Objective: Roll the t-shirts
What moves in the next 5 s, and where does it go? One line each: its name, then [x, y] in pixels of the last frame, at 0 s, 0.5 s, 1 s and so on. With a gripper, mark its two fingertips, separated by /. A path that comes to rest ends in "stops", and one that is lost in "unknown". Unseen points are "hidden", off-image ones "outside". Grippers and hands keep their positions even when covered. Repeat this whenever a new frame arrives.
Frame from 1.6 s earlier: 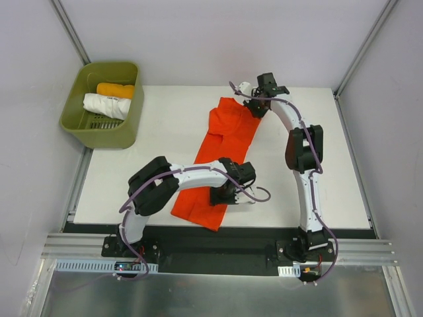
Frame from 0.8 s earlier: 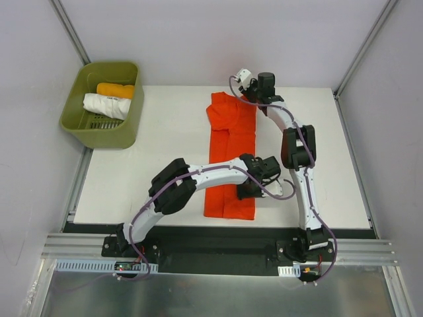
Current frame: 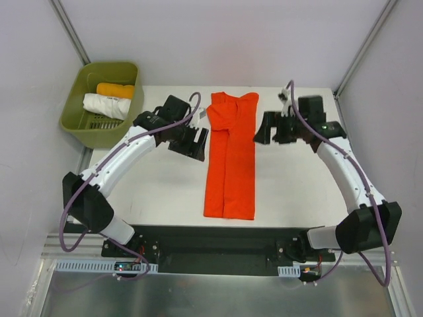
red t-shirt: [232, 155] [232, 155] [232, 155] [232, 155] [232, 153] [232, 148] stops
robot's left gripper: [188, 153]/[204, 159] [188, 210]/[200, 207] [201, 214]/[210, 211] [206, 213]/[209, 212] [208, 206]/[209, 205] [208, 195]/[209, 195] [208, 188]/[209, 188] [202, 179]/[210, 177] [216, 187]/[218, 198] [220, 188]/[221, 196] [218, 186]/[219, 190]
robot's right gripper: [253, 139]/[272, 138] [254, 214]/[264, 218] [248, 214]/[254, 217] [251, 218]/[251, 218] [253, 211]/[253, 211] [254, 202]/[254, 202] [253, 192]/[253, 192] [255, 177]/[260, 180] [271, 158]/[281, 157] [281, 162]/[291, 161] [282, 164]/[293, 163]

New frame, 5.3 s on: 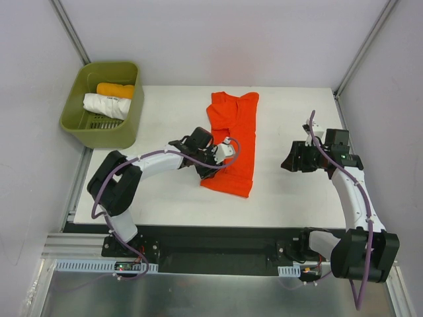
red t-shirt: [231, 144] [231, 144] [231, 145] [231, 150] [230, 153] [229, 152] [229, 152] [230, 152] [231, 155] stops
robot's left gripper: [211, 169]/[214, 177] [213, 182]/[212, 196] [213, 187]/[212, 191] [219, 199]/[219, 200] [220, 195]/[220, 195] [221, 195]/[221, 195] [221, 194]/[221, 194] [218, 192]/[219, 192] [197, 176]/[201, 189] [213, 191]/[215, 206] [220, 201]/[220, 207]
robot's right gripper: [282, 165]/[292, 165] [281, 166]/[292, 166] [281, 169]/[291, 168] [269, 196]/[277, 181] [253, 221]/[251, 203] [245, 208]/[245, 191] [243, 208]/[243, 191] [241, 199]/[241, 199] [246, 204]/[246, 203] stops

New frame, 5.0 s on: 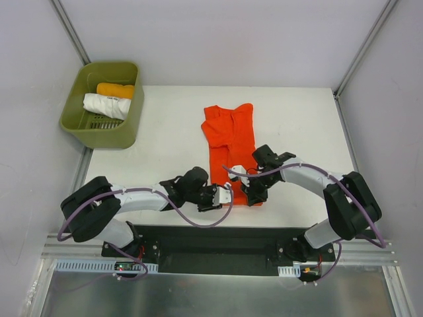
red t-shirt: [232, 156] [233, 160] [233, 164] [233, 164] [232, 162] [232, 159] [232, 159] [233, 162] stops
robot's left gripper: [220, 201]/[220, 207] [219, 203]/[219, 204] [219, 200]/[219, 201] [218, 202]/[218, 203] [206, 195]/[208, 200] [220, 196]/[217, 212] [215, 197]/[213, 206] [218, 202]/[217, 203] [221, 203]/[221, 204] [220, 202]/[220, 203] [220, 199]/[220, 200]
robot's right gripper: [248, 205]/[248, 204] [251, 211]/[251, 211] [251, 208]/[251, 208] [249, 205]/[249, 205] [248, 203]/[248, 203] [244, 198]/[244, 198] [244, 199]/[244, 199] [263, 164]/[272, 158] [260, 195]/[268, 173] [251, 217]/[251, 194] [248, 213]/[248, 199]

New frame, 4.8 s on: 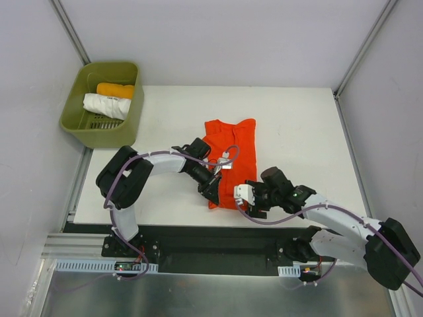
robot's left gripper: [220, 202]/[220, 203] [219, 196]/[219, 197] [218, 189]/[218, 189] [203, 181]/[205, 182] [211, 183]/[210, 196] [218, 190]/[214, 201] [223, 193]/[222, 194] [222, 197]/[222, 198] [223, 192]/[224, 193] [223, 189]/[223, 190] [221, 188]/[221, 188]
robot's right gripper: [248, 213]/[247, 194] [247, 206]/[247, 204] [250, 210]/[249, 209] [250, 208]/[250, 208] [248, 200]/[248, 200] [247, 199]/[248, 199] [251, 185]/[253, 187] [287, 148]/[305, 133] [256, 205]/[260, 182] [247, 206]/[247, 183] [245, 194]/[245, 192]

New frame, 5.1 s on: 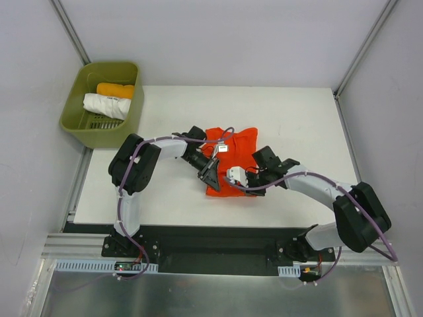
red t-shirt: [231, 163] [233, 172] [230, 170] [230, 165] [229, 163] [229, 164] [228, 170] [227, 172] [225, 170] [223, 170] [227, 176]
robot's left gripper: [220, 189]/[221, 189] [215, 190]/[216, 190] [204, 164]/[208, 172] [214, 189]/[212, 203] [219, 182]/[216, 196] [215, 188]/[215, 189] [217, 197]/[217, 198] [223, 197]/[223, 198] [224, 194]/[224, 195] [222, 192]/[222, 192] [217, 193]/[217, 193]
robot's right gripper: [245, 195]/[245, 193] [247, 204]/[247, 203] [245, 199]/[246, 199] [243, 190]/[243, 191] [242, 190]/[242, 190] [239, 185]/[242, 188] [279, 154]/[294, 136] [261, 156]/[274, 137] [254, 206]/[252, 182] [244, 202]/[240, 184] [242, 197]/[241, 195]

